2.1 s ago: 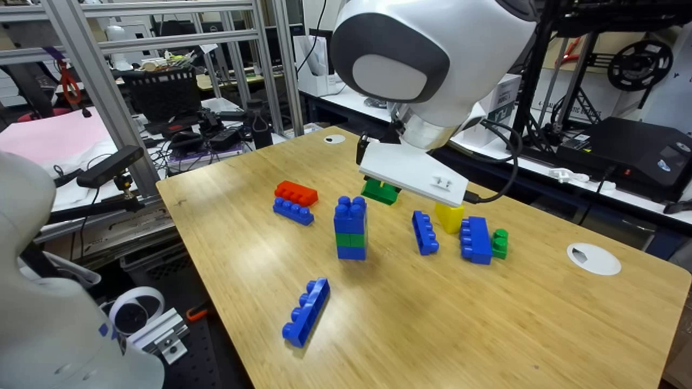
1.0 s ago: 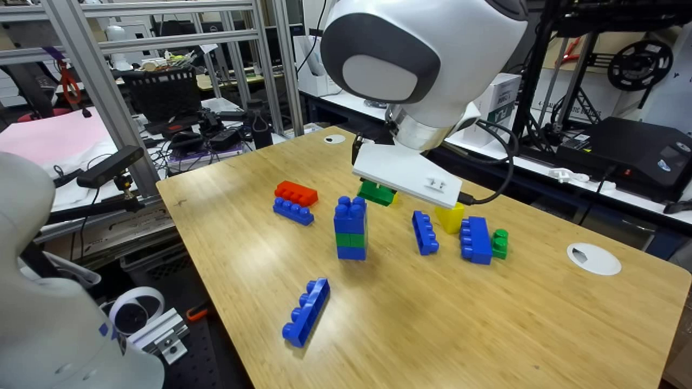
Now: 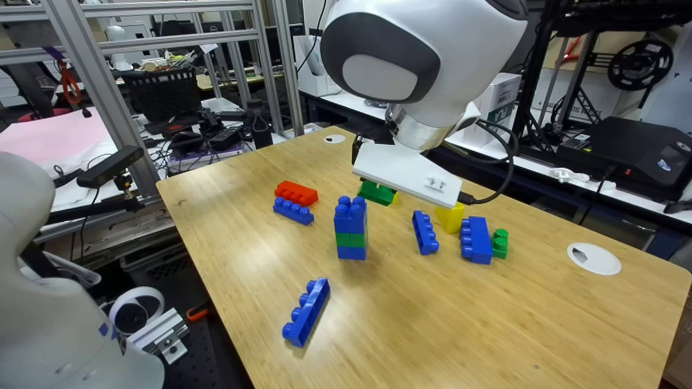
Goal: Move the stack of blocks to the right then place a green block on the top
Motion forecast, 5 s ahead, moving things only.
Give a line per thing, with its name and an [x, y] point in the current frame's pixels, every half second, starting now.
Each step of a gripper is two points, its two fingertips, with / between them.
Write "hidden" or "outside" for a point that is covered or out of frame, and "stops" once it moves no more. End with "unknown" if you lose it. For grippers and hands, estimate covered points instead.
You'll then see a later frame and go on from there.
green block: [377, 191] [369, 181] [352, 167] [354, 164] [364, 177] [362, 184] [360, 189] [357, 192] [355, 195] [357, 200] [359, 204]
gripper: [393, 192]/[365, 181] [385, 178]/[358, 171] [364, 164]/[338, 162] [361, 156]/[339, 159] [370, 171]/[353, 176] [367, 179]/[354, 185] [361, 181]/[350, 188] [358, 183]/[349, 192] [357, 185]/[348, 196] [359, 189]/[350, 201] [361, 194]/[353, 207]

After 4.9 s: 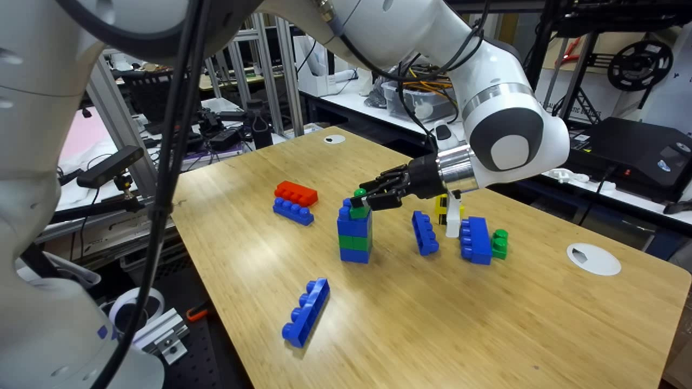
gripper: [360, 193]/[353, 206] [360, 194]/[353, 207] [359, 195]/[351, 209] [359, 197]/[352, 210] [360, 197]/[353, 211] [364, 195]/[356, 214] [369, 190]/[360, 210] [379, 170]/[367, 186] [361, 148]/[336, 156] [342, 141]/[303, 143] [362, 143]/[319, 140]

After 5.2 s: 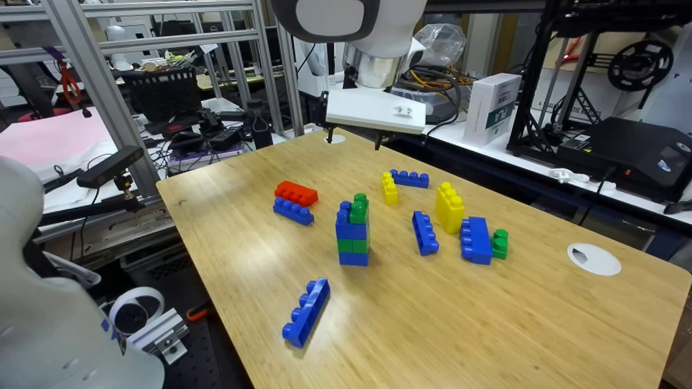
gripper: [375, 147]/[332, 142] [392, 163]/[363, 157] [395, 192]/[388, 191] [376, 190]/[375, 190] [369, 188]/[369, 188] [366, 196]/[365, 196] [361, 203]/[361, 203] [362, 204]/[361, 204] [361, 205]/[360, 204] [360, 204]/[359, 203] [362, 186]/[361, 186]

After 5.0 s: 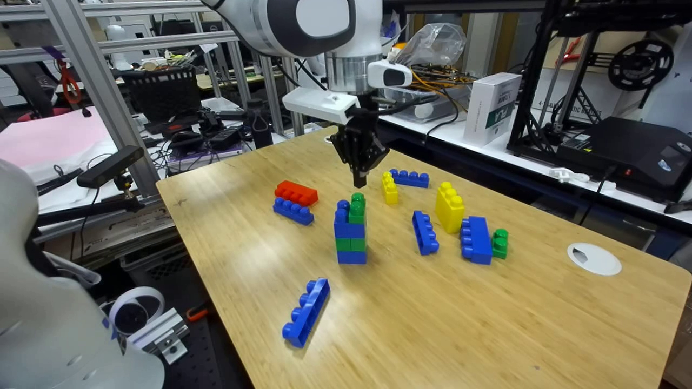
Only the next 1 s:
gripper: [362, 186]/[361, 186] [364, 167]/[355, 164] [370, 156]/[343, 148]

